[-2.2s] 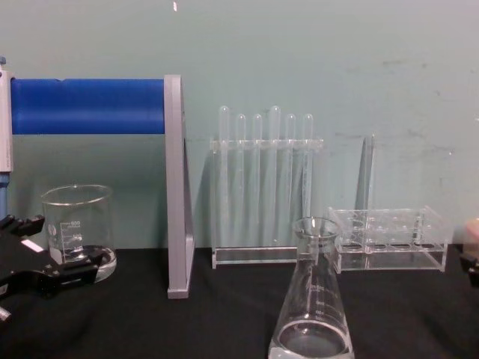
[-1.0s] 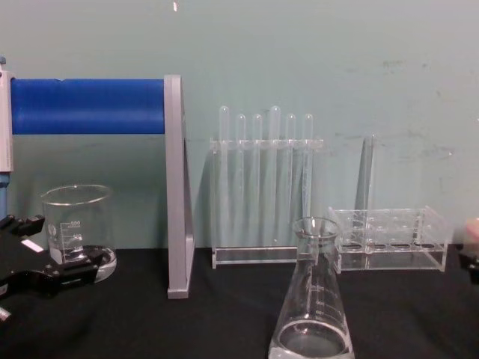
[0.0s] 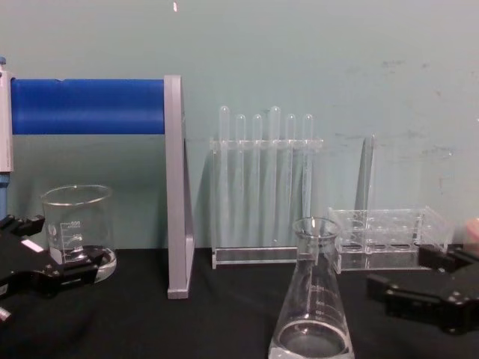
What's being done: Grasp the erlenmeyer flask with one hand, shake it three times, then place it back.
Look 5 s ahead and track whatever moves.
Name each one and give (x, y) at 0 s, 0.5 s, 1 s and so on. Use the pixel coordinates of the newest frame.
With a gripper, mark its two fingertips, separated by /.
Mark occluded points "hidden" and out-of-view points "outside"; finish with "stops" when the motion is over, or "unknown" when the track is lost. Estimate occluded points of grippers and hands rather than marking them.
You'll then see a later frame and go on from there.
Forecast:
glass erlenmeyer flask: (313, 306) (313, 306) (313, 306) (313, 306) (313, 306) (313, 306) (316, 302) (322, 284) (331, 258) (336, 242) (335, 242)
robot's right gripper: (378, 288)/(427, 258) (326, 287)/(375, 254) (293, 275)/(342, 245) (283, 264)/(333, 237) (281, 263)/(331, 236) (287, 259)/(324, 239) (295, 254)/(318, 242) (308, 216)/(331, 205) (319, 187)/(343, 178) (320, 184)/(344, 175) (319, 182)/(343, 173)

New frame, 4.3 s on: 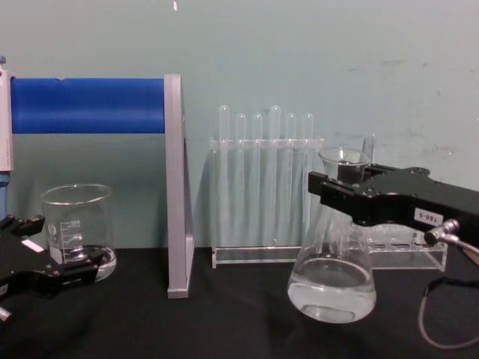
glass erlenmeyer flask: (336, 242) (335, 242) (334, 241) (334, 241) (333, 243) (332, 244) (332, 246) (322, 251) (271, 279) (235, 302) (287, 262)
robot's right gripper: (320, 185)/(344, 176) (319, 183)/(344, 174) (319, 182)/(343, 173) (318, 183)/(342, 174) (317, 184)/(341, 176) (317, 185)/(341, 176) (317, 187)/(341, 178) (315, 187)/(339, 179) (256, 206)/(281, 193) (206, 234)/(233, 216) (254, 203)/(279, 190)

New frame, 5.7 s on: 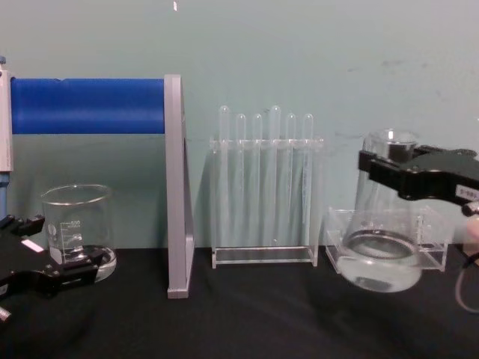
glass erlenmeyer flask: (383, 217) (341, 236) (299, 256) (305, 252) (343, 234) (386, 220) (376, 223) (321, 244) (276, 261) (307, 245) (374, 217)
robot's right gripper: (371, 163)/(395, 155) (367, 167)/(392, 159) (287, 187)/(312, 176) (246, 205)/(271, 191) (307, 180)/(331, 170) (376, 165)/(400, 157) (371, 165)/(395, 158) (293, 180)/(318, 170) (248, 197)/(274, 185) (289, 179)/(314, 168) (369, 160)/(394, 153)

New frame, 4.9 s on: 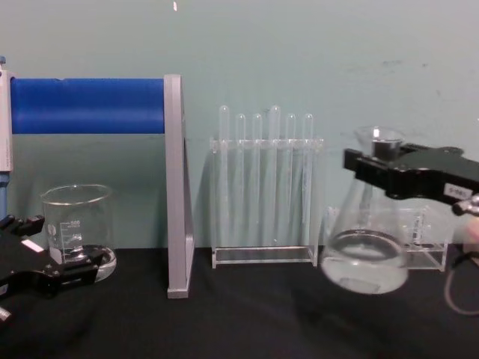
glass erlenmeyer flask: (369, 218) (392, 214) (372, 220) (335, 233) (328, 254) (320, 287) (318, 301) (316, 316) stops
robot's right gripper: (356, 162)/(380, 154) (396, 157)/(421, 150) (357, 164)/(382, 156) (319, 172)/(343, 163) (311, 194)/(335, 184) (300, 235)/(323, 223) (296, 256)/(319, 244) (298, 265)/(321, 253) (298, 267)/(322, 254) (287, 274)/(333, 249) (302, 287)/(349, 256)

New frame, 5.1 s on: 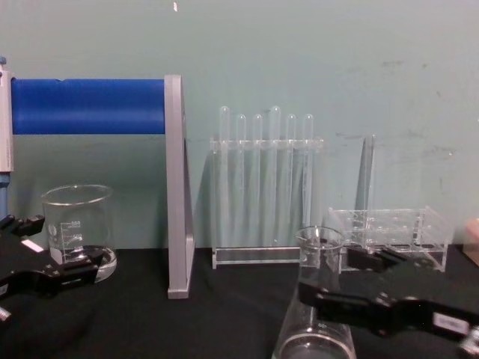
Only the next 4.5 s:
robot's right gripper: (313, 295)/(359, 262) (389, 299)/(433, 264) (433, 231)/outside (414, 242)/(472, 215) stops

